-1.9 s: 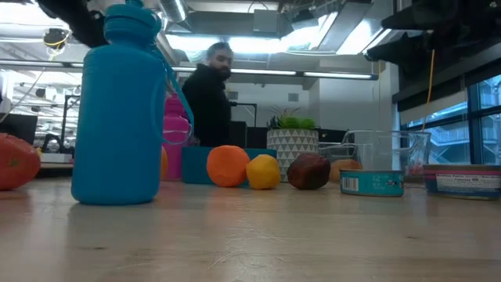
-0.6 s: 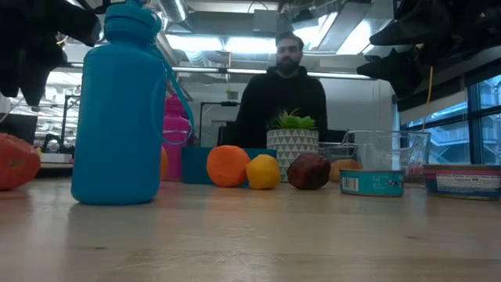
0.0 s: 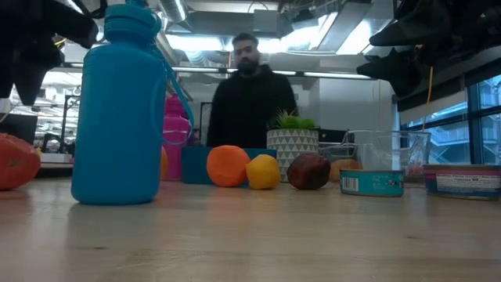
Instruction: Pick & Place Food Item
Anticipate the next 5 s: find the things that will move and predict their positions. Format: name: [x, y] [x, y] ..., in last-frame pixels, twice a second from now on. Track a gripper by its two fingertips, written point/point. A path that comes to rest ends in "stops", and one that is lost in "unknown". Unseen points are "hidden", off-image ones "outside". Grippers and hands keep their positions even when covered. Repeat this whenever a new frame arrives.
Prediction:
red tomato-like fruit: [9, 161] [9, 161] [9, 161] [9, 161] [10, 161] [12, 161] [14, 161] [19, 147] [58, 67] [102, 2] hidden
robot's left gripper: [25, 103]/outside [8, 101]/outside [16, 103]/outside [21, 109]/outside [23, 124]/outside [13, 155]/outside [25, 171]/outside [16, 167]/outside [79, 73]/[57, 57] outside outside
robot's right gripper: [370, 41]/[357, 70] [370, 41]/[357, 70] [370, 41]/[357, 70] [370, 41]/[357, 70] [370, 41]/[357, 70] [371, 41]/[358, 70] [371, 41]/[358, 70] [371, 41]/[358, 70] [372, 38]/[358, 69] outside/[350, 21] outside/[348, 17]

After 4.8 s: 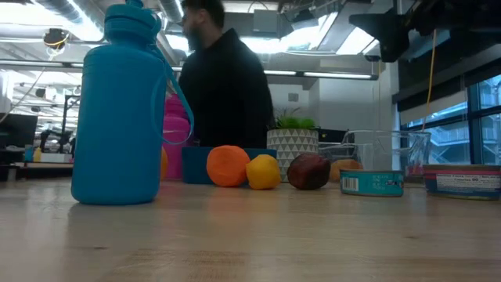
red tomato-like fruit: hidden hidden [218, 16] [263, 13] [258, 13] [252, 13] [252, 10] [252, 8] [252, 5] [252, 3] [251, 8]
robot's left gripper: outside [201, 3]/outside [232, 15]/[231, 18] [274, 8]/[276, 18] [268, 14]/[269, 28] [266, 14]/[269, 27] [270, 9]/[274, 21] [270, 9]/[275, 22] [266, 7]/[273, 20] outside/[273, 14] outside
robot's right gripper: outside/[350, 18] outside/[349, 15] outside/[339, 28] outside/[296, 22] outside/[259, 38] outside/[255, 30] outside/[256, 13] outside/[255, 13] outside/[255, 15] outside/[254, 14] outside/[251, 17]

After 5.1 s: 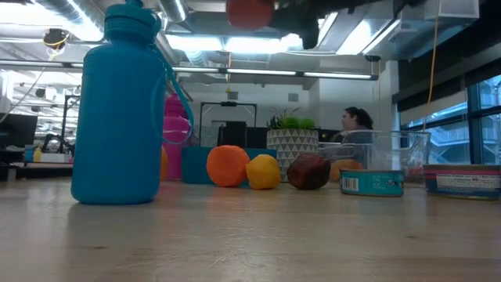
red tomato-like fruit: [250, 9] [320, 28] [344, 72] [336, 91] [328, 101] [338, 117] [360, 141] [363, 148] [366, 154] [367, 161] [364, 165]
robot's left gripper: outside outside outside [230, 6]/outside [229, 10]/outside [228, 21]/outside [228, 24]/outside [229, 36]/[223, 5] stops
robot's right gripper: outside/[255, 18] [316, 23]/[323, 39] [339, 70]/[349, 76] [336, 86]/[347, 91] [325, 109]/[336, 111] [343, 122]/[354, 119] [356, 145]/[366, 139] [364, 160]/[372, 151] [361, 161]/[370, 153] [359, 164]/[371, 155] [354, 130]/[367, 123]

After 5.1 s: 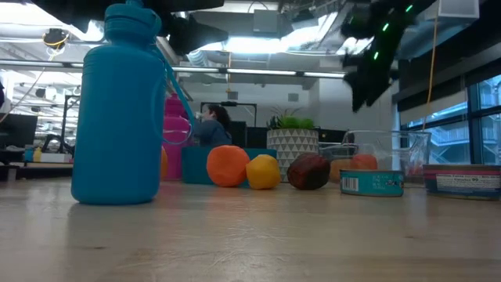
robot's left gripper: [229, 35]/[223, 4] [231, 25]/outside [232, 16]/outside [228, 32]/[218, 0] outside [148, 7]/outside [143, 24]/outside [150, 16]/outside [154, 22]/outside [159, 34]/outside [161, 37]/outside
robot's right gripper: [353, 113]/[367, 108] [333, 34]/[342, 51] [321, 15]/[316, 46] [312, 3]/[298, 41] outside/[300, 29] outside/[287, 14] outside/[287, 12] outside/[286, 14] stops

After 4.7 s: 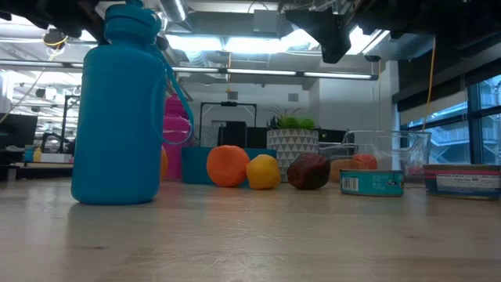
blue water bottle: [121, 108] [126, 109] [131, 110] [136, 110] [144, 93] [156, 45] [157, 28] [147, 33] [136, 39] [143, 65] [152, 95]
robot's left gripper: [161, 38]/outside [159, 34]/outside [155, 27]/[137, 2] [149, 17]/[145, 11] outside outside outside outside outside [156, 22]/[157, 22] [159, 52]/[160, 52]
robot's right gripper: outside/[286, 14] outside/[286, 14] outside/[286, 14] outside/[286, 14] outside/[286, 14] outside/[286, 15] outside/[286, 16] outside/[286, 19] outside/[285, 20] outside/[286, 22] outside/[286, 25]

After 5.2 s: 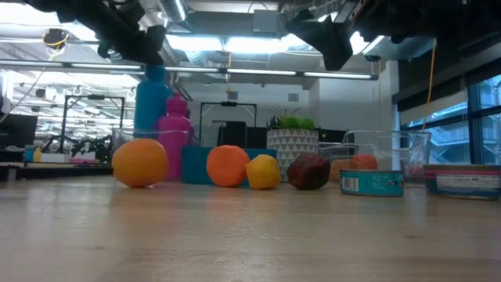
blue water bottle: [153, 105] [151, 121] [149, 126] [149, 129] [151, 135] stops
robot's left gripper: [159, 61]/[160, 61] [156, 78]/[157, 77] [154, 83]/[156, 83] [150, 85]/[155, 84] [151, 81]/[160, 80] [155, 59]/[167, 55] outside [151, 20]/outside [149, 5]/outside [153, 65]/[145, 51] [145, 104]/[146, 101]
robot's right gripper: outside/[286, 27] outside/[286, 28] outside/[286, 28] outside/[286, 28] outside/[286, 28] outside/[286, 28] outside/[286, 29] outside/[285, 13] outside/[285, 18] outside/[285, 42] [292, 20]/[282, 55]

